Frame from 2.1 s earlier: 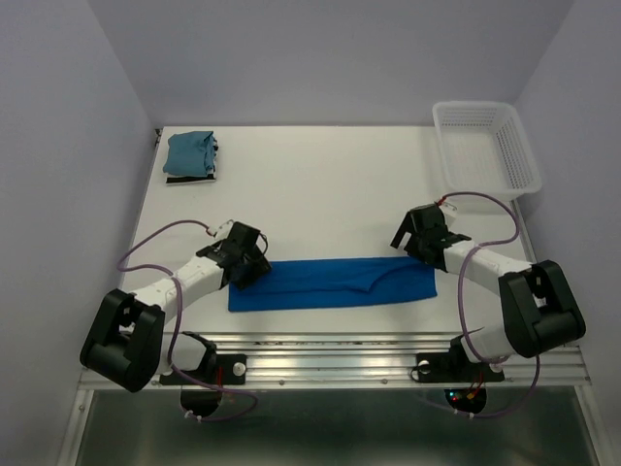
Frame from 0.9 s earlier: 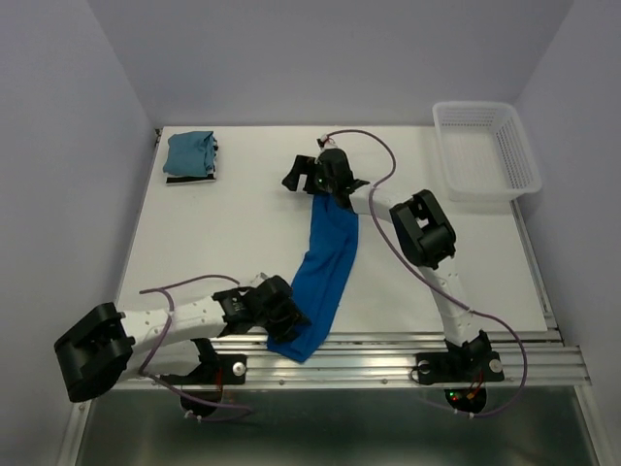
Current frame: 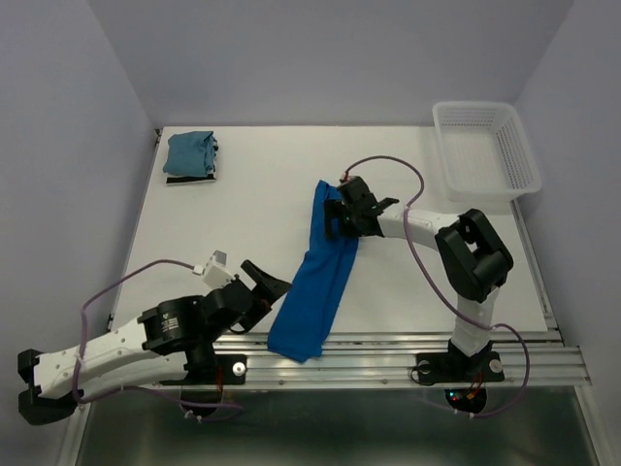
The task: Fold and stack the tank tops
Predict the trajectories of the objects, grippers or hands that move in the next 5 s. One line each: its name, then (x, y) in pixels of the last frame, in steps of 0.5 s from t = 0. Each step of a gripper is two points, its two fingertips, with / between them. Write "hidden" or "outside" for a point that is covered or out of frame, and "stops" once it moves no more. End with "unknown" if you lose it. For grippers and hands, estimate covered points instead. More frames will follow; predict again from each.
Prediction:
blue tank top: (319, 274) (325, 237) (327, 229) (327, 229) (327, 229) (327, 229) (327, 225) (322, 205) (321, 200) stops
robot's left gripper: (270, 306)/(290, 285) (261, 297)/(279, 275) (273, 285)/(295, 266) (300, 311)/(326, 299) (312, 313)/(325, 307) (323, 303)/(323, 303) (325, 293)/(325, 293) (311, 241)/(311, 241) (303, 207)/(303, 207) (304, 204)/(304, 204) (298, 200)/(318, 193)
robot's right gripper: (326, 234)/(355, 232) (313, 193)/(340, 193) (320, 200)/(346, 198) (350, 270)/(375, 273) (354, 295)/(366, 299) (359, 302)/(360, 302) (359, 287)/(359, 287) (346, 239)/(346, 239) (341, 205)/(341, 205) (341, 202)/(341, 202) (336, 198)/(349, 202)

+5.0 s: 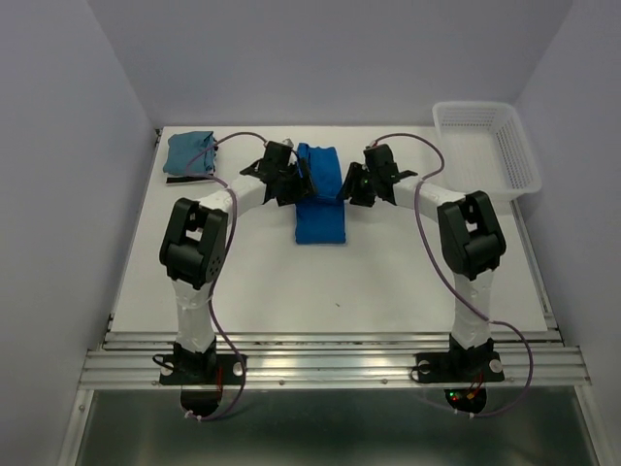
blue tank top: (319, 195) (319, 195) (319, 195) (320, 196) (324, 206) (330, 224) (332, 235) (331, 233) (331, 230) (329, 227) (327, 225)
robot's left gripper: (298, 200)/(318, 193) (281, 211)/(307, 201) (279, 245)/(303, 234) (298, 240)/(304, 237) (304, 246)/(304, 246) (319, 264)/(319, 264) (319, 230)/(319, 230) (306, 219)/(306, 219) (304, 209)/(304, 209) (289, 202)/(311, 188) (288, 215)/(311, 202)
robot's right gripper: (336, 198)/(349, 202) (326, 210)/(349, 215) (333, 233)/(355, 238) (338, 237)/(346, 239) (344, 246)/(344, 246) (363, 262)/(363, 262) (364, 234)/(364, 234) (360, 216)/(360, 216) (354, 204)/(354, 204) (340, 188)/(363, 196) (329, 199)/(348, 203)

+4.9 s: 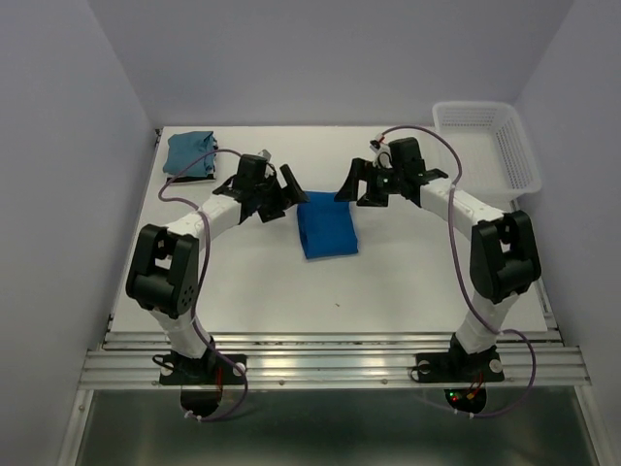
blue tank top: (327, 225) (327, 225) (326, 226) (333, 226) (291, 205) (247, 168) (215, 144) (204, 144) (201, 147) (199, 143) (198, 141)
robot's left gripper: (286, 213)/(309, 200) (288, 223)/(311, 212) (299, 222)/(309, 217) (310, 219)/(310, 219) (275, 189)/(275, 189) (221, 147)/(221, 147) (207, 126)/(207, 126) (196, 128)/(196, 128) (183, 135)/(183, 135) (189, 132)/(189, 132) (187, 126)/(187, 126)
robot's right gripper: (334, 199)/(354, 204) (319, 203)/(336, 209) (318, 203)/(335, 210) (347, 196)/(366, 201) (385, 196)/(413, 200) (396, 199)/(426, 204) (401, 204)/(433, 209) (402, 204)/(434, 210) (400, 200)/(432, 205) stops

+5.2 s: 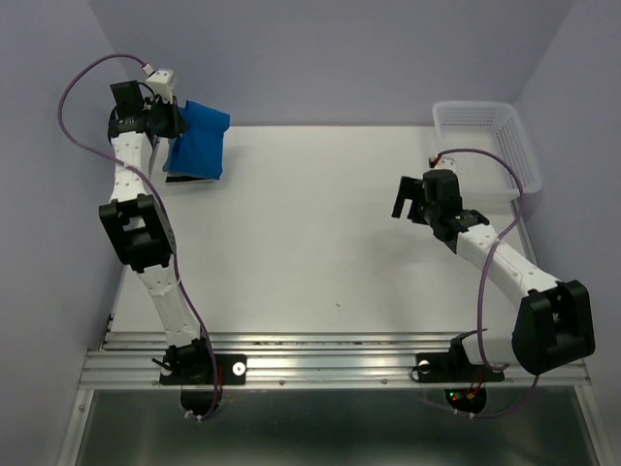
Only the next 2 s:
robot's left gripper: (186, 126)/(186, 126) (179, 129)/(179, 129) (172, 129)/(176, 130) (141, 97)/(172, 93) (204, 200)/(233, 188)
robot's right gripper: (397, 205)/(428, 210) (394, 211)/(425, 216) (394, 212)/(425, 218) (399, 202)/(430, 209) (416, 216)/(446, 228)

